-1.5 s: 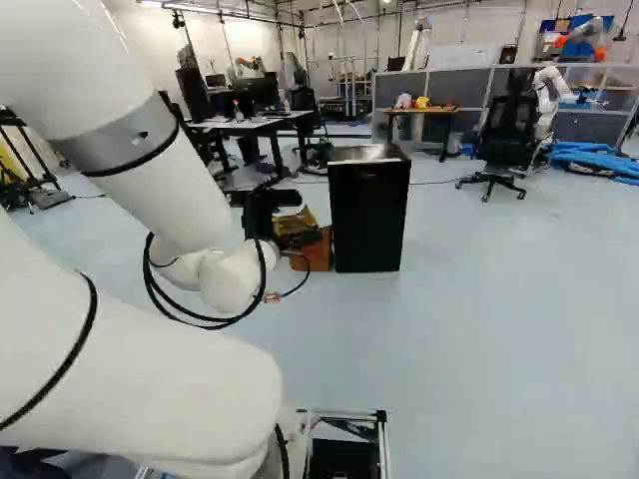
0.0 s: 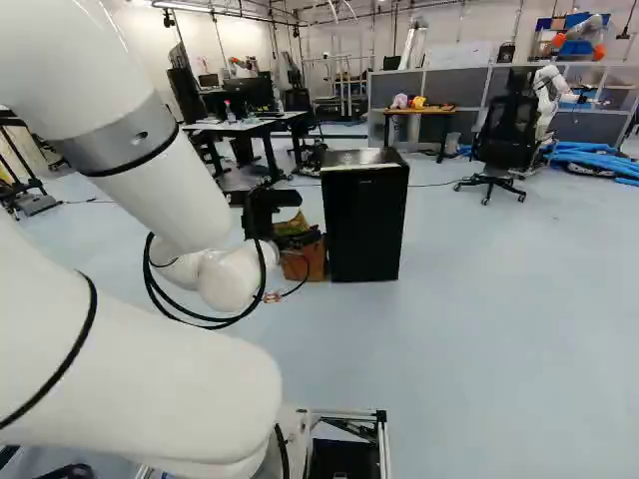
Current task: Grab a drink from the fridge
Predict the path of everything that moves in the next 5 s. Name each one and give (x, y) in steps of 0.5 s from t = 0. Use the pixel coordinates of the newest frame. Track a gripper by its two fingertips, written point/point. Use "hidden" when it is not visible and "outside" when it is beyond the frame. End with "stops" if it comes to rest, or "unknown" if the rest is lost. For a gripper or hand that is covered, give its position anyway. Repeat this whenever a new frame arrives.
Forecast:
black mini fridge door: (364, 225) (365, 232) (365, 240) (365, 249) (365, 258) (358, 264) (358, 268) stops

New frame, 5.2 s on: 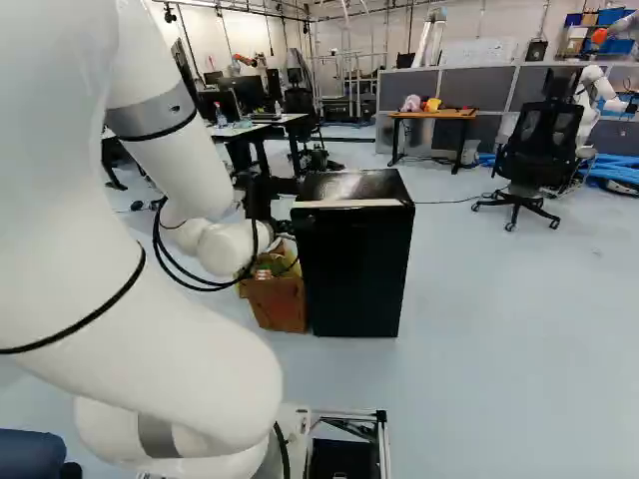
black gripper with orange fingertips: (274, 209)/(313, 220) (269, 209)/(309, 220) (264, 210)/(304, 221) (264, 212)/(301, 224) (267, 216)/(301, 227) (271, 218)/(301, 231) (276, 221)/(302, 236) (282, 221)/(305, 237) (285, 217)/(306, 234) (287, 214)/(308, 232) (289, 212)/(309, 231)

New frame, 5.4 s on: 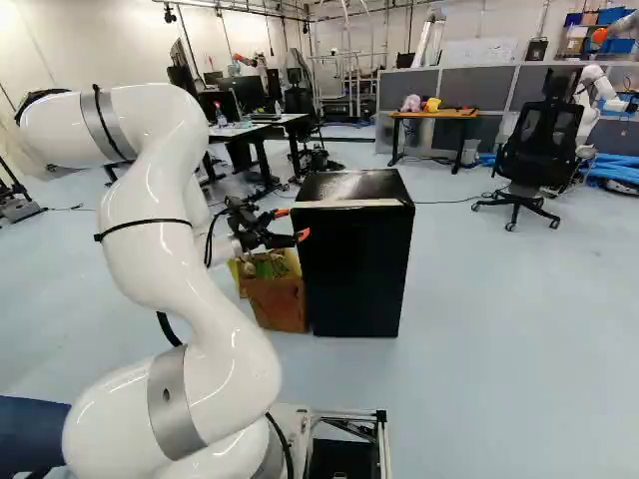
black gripper with orange fingertips: (291, 211)/(310, 230) (293, 210)/(310, 229) (294, 210)/(313, 230) (295, 211)/(313, 231) (294, 214)/(313, 235) (292, 217)/(312, 237) (292, 216)/(311, 235) (293, 216)/(311, 236) (295, 217)/(312, 239) (297, 220)/(313, 244) (300, 225)/(316, 251)

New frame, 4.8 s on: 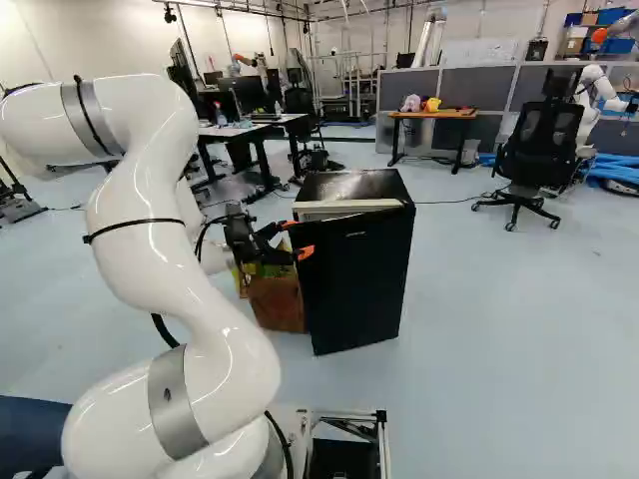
black mini fridge door: (352, 279) (352, 282) (354, 286) (358, 291) (362, 295) (366, 299) (371, 303) (378, 306) (384, 309) (393, 312) (406, 314)
black gripper with orange fingertips: (299, 223)/(315, 247) (302, 229)/(318, 255) (309, 235)/(323, 265) (317, 243)/(327, 278) (326, 250)/(330, 288) (336, 256)/(334, 297) (349, 261)/(338, 303) (363, 266)/(343, 308) (378, 271)/(351, 314) (395, 275)/(361, 315) (413, 275)/(377, 313)

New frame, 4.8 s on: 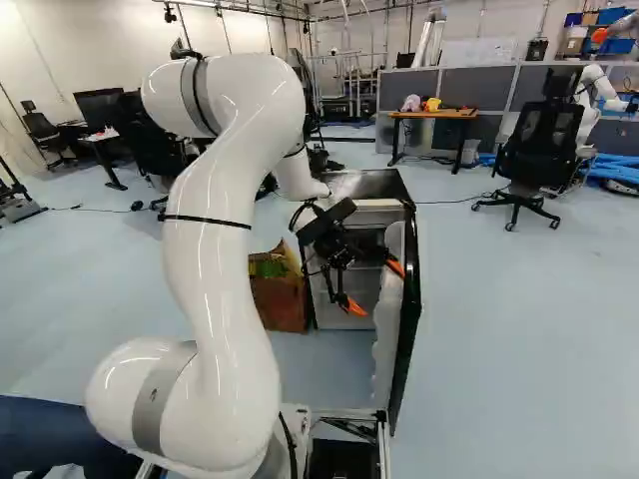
black mini fridge door: (398, 313) (418, 316) (438, 318) (454, 316) (460, 314) stops
black gripper with orange fingertips: (404, 277)/(367, 315) (426, 272)/(391, 309) (448, 267)/(415, 303) (463, 256)/(435, 296) (462, 246)/(446, 288) (449, 238)/(449, 279) (433, 233)/(447, 270) (417, 230)/(440, 264) (397, 233)/(429, 261) (378, 240)/(414, 262) (359, 247)/(399, 264)

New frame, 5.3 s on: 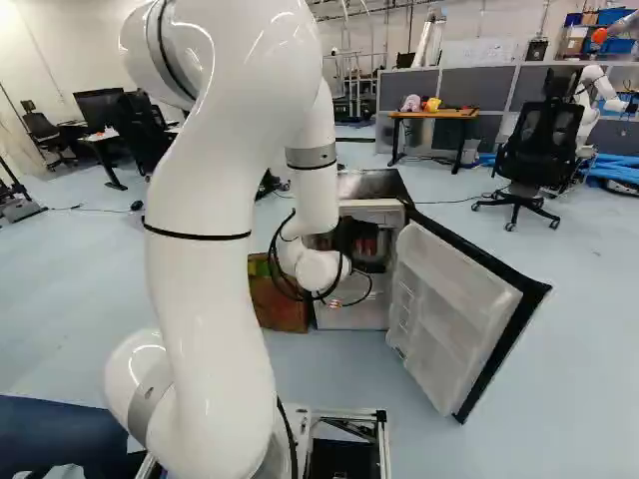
black gripper with orange fingertips: (345, 252)/(386, 265) (335, 259)/(376, 268) (331, 262)/(371, 270) (331, 265)/(370, 272) (332, 265)/(370, 272) (333, 265)/(370, 270) (334, 264)/(370, 266) (336, 261)/(371, 261) (340, 258)/(374, 258) (345, 258)/(378, 258) (348, 256)/(380, 256)

